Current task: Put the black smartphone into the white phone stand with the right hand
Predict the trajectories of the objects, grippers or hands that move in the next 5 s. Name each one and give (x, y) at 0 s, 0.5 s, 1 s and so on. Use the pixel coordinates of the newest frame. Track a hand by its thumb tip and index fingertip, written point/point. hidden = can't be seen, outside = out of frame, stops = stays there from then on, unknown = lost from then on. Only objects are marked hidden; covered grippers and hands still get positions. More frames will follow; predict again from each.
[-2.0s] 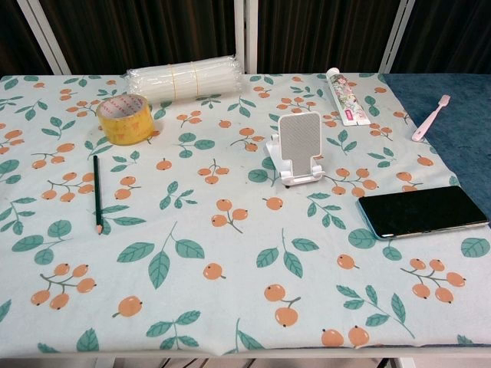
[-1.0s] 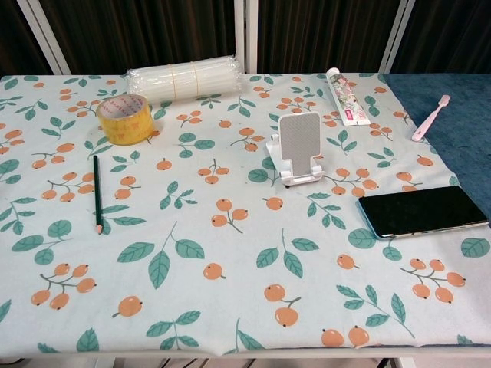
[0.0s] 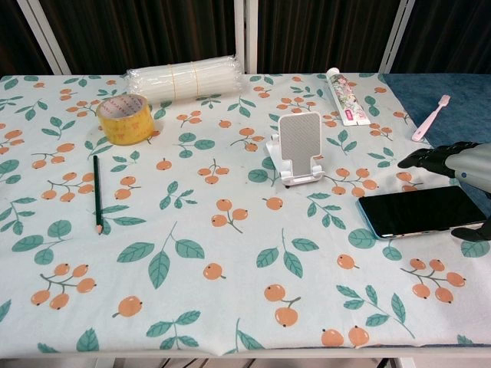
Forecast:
black smartphone: (421, 212) (421, 212) (421, 212) (420, 211) (414, 208) (412, 202) (411, 198) (415, 152) (424, 43) (359, 21) (320, 51)
five-fingered robot hand: (451, 232)/(397, 166) (440, 236)/(392, 179) (439, 235)/(400, 190) (436, 235)/(399, 191) (430, 231)/(395, 187) (428, 225)/(394, 181) (427, 222)/(394, 177) (433, 176)/(398, 127) (456, 65)/(411, 12) (404, 14)/(347, 0) (357, 35)/(289, 38)

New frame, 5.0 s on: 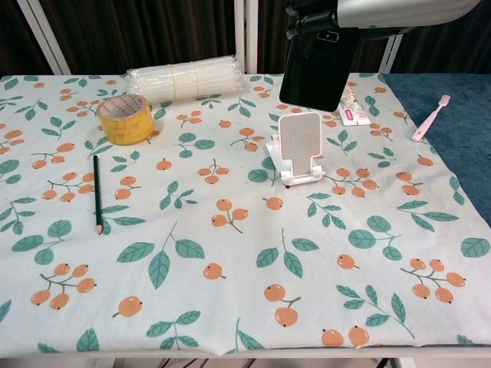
black smartphone: (320, 51) (313, 63) (320, 77) (318, 93) (312, 100) (308, 113) (305, 120) (305, 121) (306, 118) stops
five-fingered robot hand: (357, 35)/(289, 38) (343, 49)/(281, 61) (345, 67)/(288, 82) (342, 84)/(287, 102) (336, 92)/(282, 110) (331, 107)/(278, 124) (329, 113)/(275, 132) (328, 115)/(275, 133) (335, 112)/(270, 131) (357, 96)/(271, 104) (383, 75)/(286, 64)

